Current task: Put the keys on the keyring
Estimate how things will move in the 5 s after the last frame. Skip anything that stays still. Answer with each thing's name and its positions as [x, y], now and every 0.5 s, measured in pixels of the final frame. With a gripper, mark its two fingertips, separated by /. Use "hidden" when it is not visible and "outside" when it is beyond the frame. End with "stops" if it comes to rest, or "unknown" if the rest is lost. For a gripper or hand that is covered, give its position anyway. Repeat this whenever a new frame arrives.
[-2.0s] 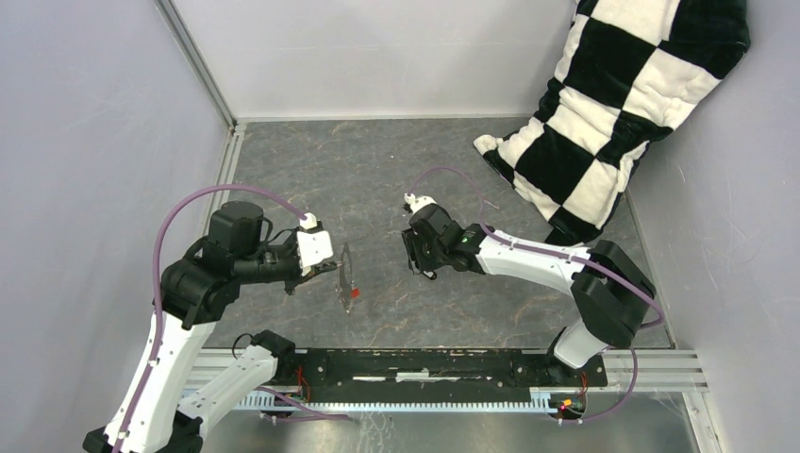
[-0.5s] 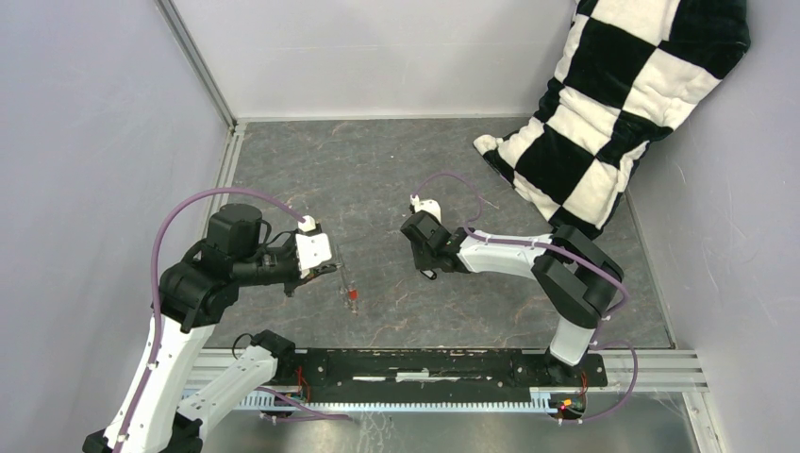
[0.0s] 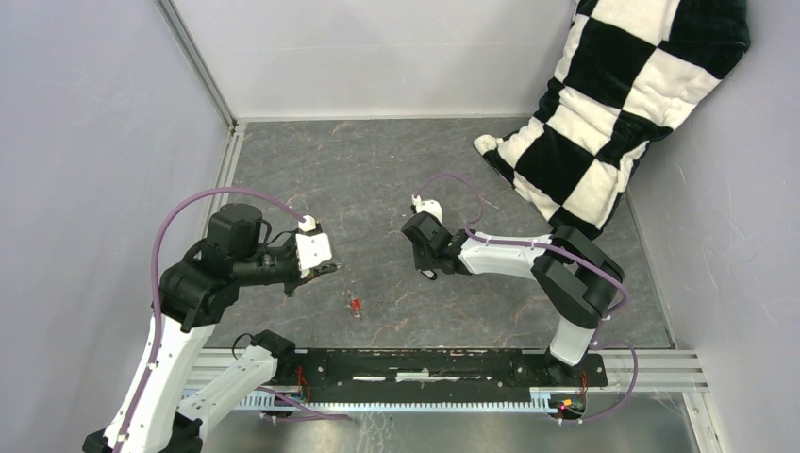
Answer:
large metal keyring: [348, 283] [355, 290] [360, 290] [362, 292] [360, 296] [356, 294] stops
key with black tag: [429, 273] [421, 262] [388, 285] [380, 293] [421, 288] [425, 294] stops
robot's left gripper: [337, 267]/[337, 267] [346, 271]/[346, 271] [352, 274]/[352, 274] [353, 275]/[353, 275] [350, 277]/[350, 277] stops
robot's right gripper: [422, 258]/[422, 258] [418, 245]/[418, 245] [385, 269]/[385, 269] [365, 286]/[365, 286] [417, 270]/[417, 270] [414, 284]/[414, 284] [407, 283]/[416, 271] [415, 289]/[424, 282] [416, 291]/[423, 286] [412, 287]/[420, 282] [414, 283]/[418, 280]

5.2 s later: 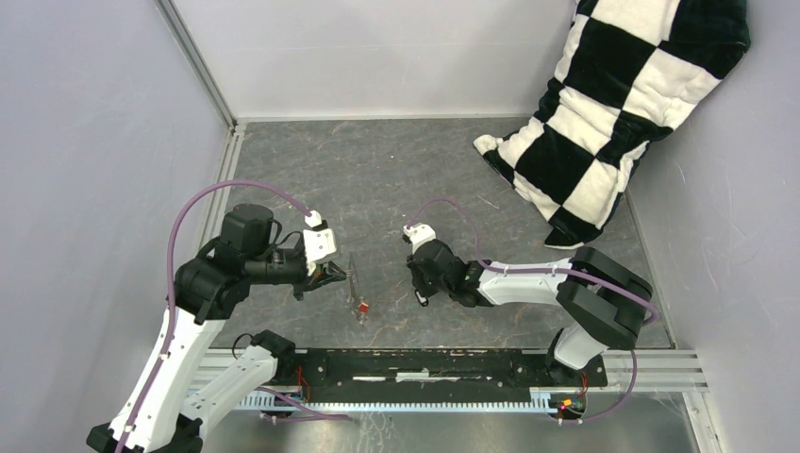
key with red tag: [364, 308] [359, 305] [363, 313] [365, 306] [364, 302] [363, 301] [361, 299] [361, 302] [360, 304] [358, 292] [361, 299]
key with black tag: [420, 297] [423, 294] [399, 290] [378, 289] [379, 292] [407, 291] [425, 303] stops
robot's right gripper: [414, 281]/[417, 280] [422, 278]/[422, 278] [393, 278]/[393, 278] [373, 282]/[373, 282] [371, 285]/[371, 285] [416, 284]/[416, 284] [406, 286]/[413, 277] [407, 287]/[429, 263] [419, 301]/[432, 286] [422, 299]/[427, 293] [420, 294]/[422, 291]

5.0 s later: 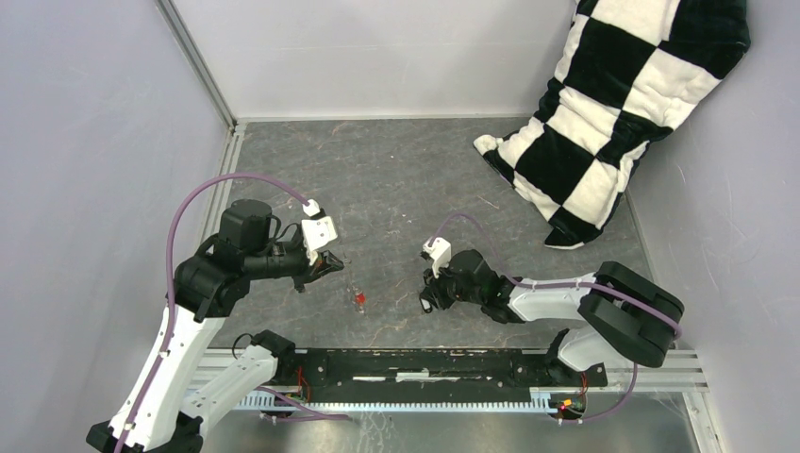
key with black tag: [426, 304] [419, 297] [409, 288] [373, 276] [363, 273] [355, 273] [350, 273] [351, 272] [353, 270] [357, 272] [358, 275]
robot's right gripper: [420, 294]/[423, 291] [419, 294]/[419, 294] [409, 284]/[409, 284] [372, 263]/[372, 263] [362, 265]/[362, 265] [351, 261]/[351, 261] [348, 260]/[348, 260] [349, 258]/[349, 258] [354, 256]/[354, 256] [353, 257]/[353, 257] [362, 262]/[370, 250]

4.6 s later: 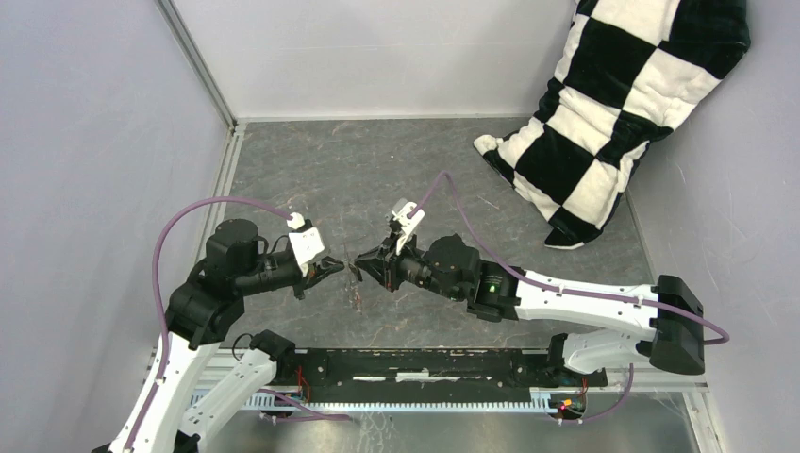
large metal keyring: [352, 283] [356, 287] [360, 294] [362, 300] [362, 293] [364, 286] [364, 292] [358, 294] [356, 285] [371, 285] [374, 283]
key with red tag: [358, 300] [362, 303] [366, 310] [369, 319] [373, 300] [380, 287] [380, 310] [364, 325] hidden [379, 301] hidden
key with black tag: [358, 273] [359, 275] [364, 286] [365, 289] [364, 284] [363, 283] [366, 288] [363, 286] [365, 284] [371, 277] [376, 274]
robot's left gripper: [344, 264]/[344, 264] [349, 268]/[349, 268] [354, 281]/[354, 281] [355, 281]/[355, 281] [353, 276]/[353, 282] [352, 273]/[352, 278] [346, 261]/[348, 275] [351, 270]/[351, 273] [355, 269]/[355, 269] [364, 262]/[364, 262] [363, 263]/[363, 263]
robot's right gripper: [357, 258]/[358, 256] [361, 268]/[369, 252] [364, 274]/[364, 255] [358, 282]/[357, 277] [359, 269]/[359, 269] [355, 268]/[355, 268] [354, 274]/[354, 274] [351, 274]/[351, 274] [354, 272]/[354, 262] [370, 269]/[369, 246] [362, 260]/[362, 260]

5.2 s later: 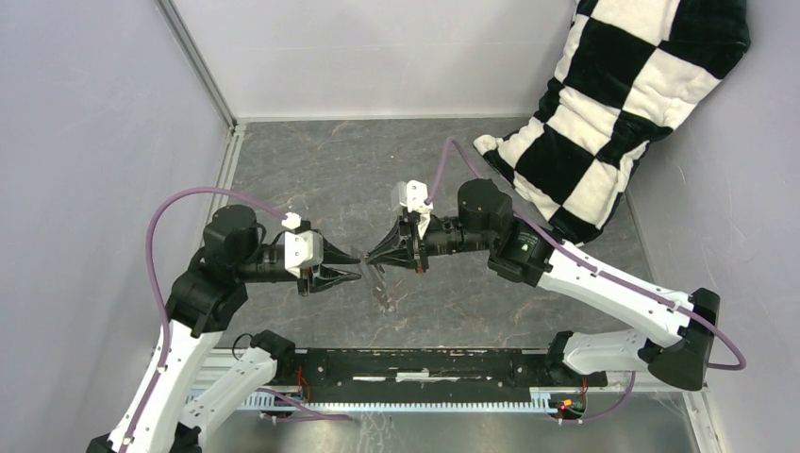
large metal keyring: [376, 283] [373, 285] [372, 277] [372, 283] [369, 274] [374, 264] [372, 264] [369, 270] [372, 273] [374, 267] [373, 262]
key with red tag: hidden [372, 292] [370, 296] [377, 309] hidden [375, 285] [372, 287] [369, 288] [384, 277] [375, 273] [378, 274]
robot's left gripper: [361, 262]/[362, 273] [359, 251]/[360, 268] [362, 256]/[362, 268] [364, 261]/[364, 261] [365, 257]/[365, 257] [366, 245]/[366, 245] stops
robot's right gripper: [367, 257]/[367, 257] [369, 260]/[369, 260] [365, 259]/[365, 259] [363, 262]/[363, 262] [372, 265]/[374, 236] [375, 255]/[379, 234] [372, 248]/[372, 248] [377, 253]/[377, 253] [376, 265]/[377, 255] [382, 255]/[382, 255] [384, 245]/[386, 228]

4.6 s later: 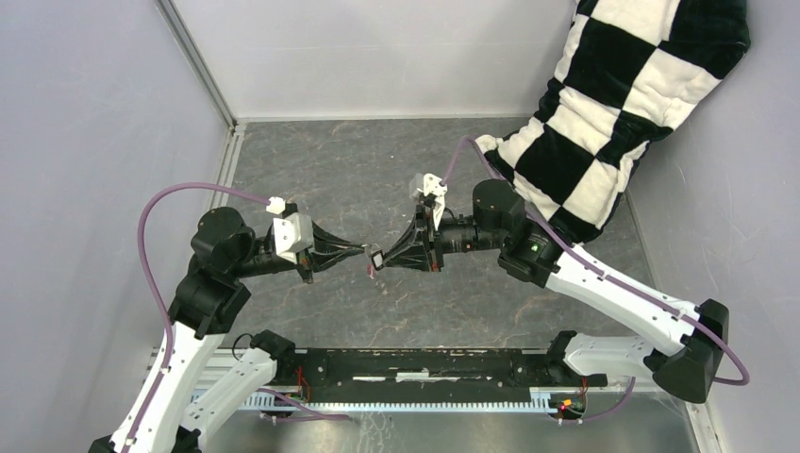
key with red tag: [372, 272] [379, 275] [384, 284] [381, 284] [380, 295] hidden [370, 307] [368, 296] [368, 293] [369, 289] [370, 286]
robot's left gripper: [365, 247]/[365, 247] [364, 248]/[364, 248] [364, 248]/[364, 248] [364, 248]/[364, 248] [366, 245]/[366, 252] [365, 253]/[365, 256] [360, 250]/[360, 265] [362, 257]/[362, 257] [363, 249]/[363, 249] [365, 242]/[365, 242] [364, 242]/[364, 242]
robot's right gripper: [384, 260]/[384, 257] [383, 234]/[385, 212] [369, 243]/[368, 232] [366, 244]/[366, 244] [367, 245]/[367, 245] [363, 253]/[363, 253] [361, 254]/[361, 254] [360, 254]/[360, 254] [384, 252]/[389, 232] [373, 243]/[375, 231] [373, 237]/[373, 237]

